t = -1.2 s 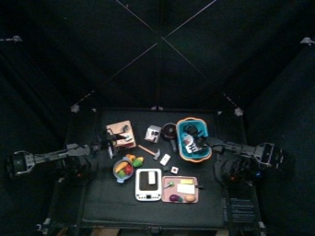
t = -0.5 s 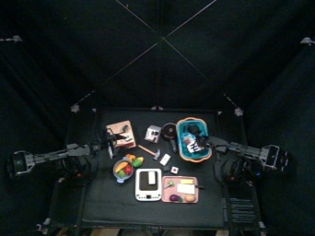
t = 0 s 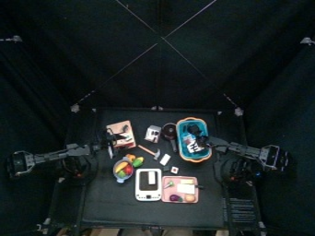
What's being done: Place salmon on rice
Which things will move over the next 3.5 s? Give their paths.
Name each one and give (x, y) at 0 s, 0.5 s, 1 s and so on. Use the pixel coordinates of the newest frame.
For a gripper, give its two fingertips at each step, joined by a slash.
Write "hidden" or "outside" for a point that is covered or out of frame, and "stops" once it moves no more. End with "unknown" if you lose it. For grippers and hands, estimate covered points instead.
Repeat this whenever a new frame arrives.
white slotted spatula: (195, 147) (196, 147) (197, 147) (198, 144) (195, 162) (180, 170) (161, 177) (149, 181)
pink salmon piece: (187, 141) (188, 141) (188, 140) (188, 140) (186, 155) (174, 162) (160, 169) hidden
robot's left gripper: (127, 138)/(130, 148) (127, 138)/(130, 148) (127, 138)/(130, 148) (127, 138)/(130, 148) (129, 144)/(130, 154) (129, 146)/(130, 156) (128, 146)/(129, 156) (124, 145)/(126, 155)
robot's right gripper: (187, 149)/(193, 146) (187, 150)/(193, 147) (187, 149)/(193, 146) (187, 148)/(193, 146) (184, 163)/(191, 161) (171, 171)/(178, 169) (157, 178)/(164, 176) (147, 179)/(155, 178)

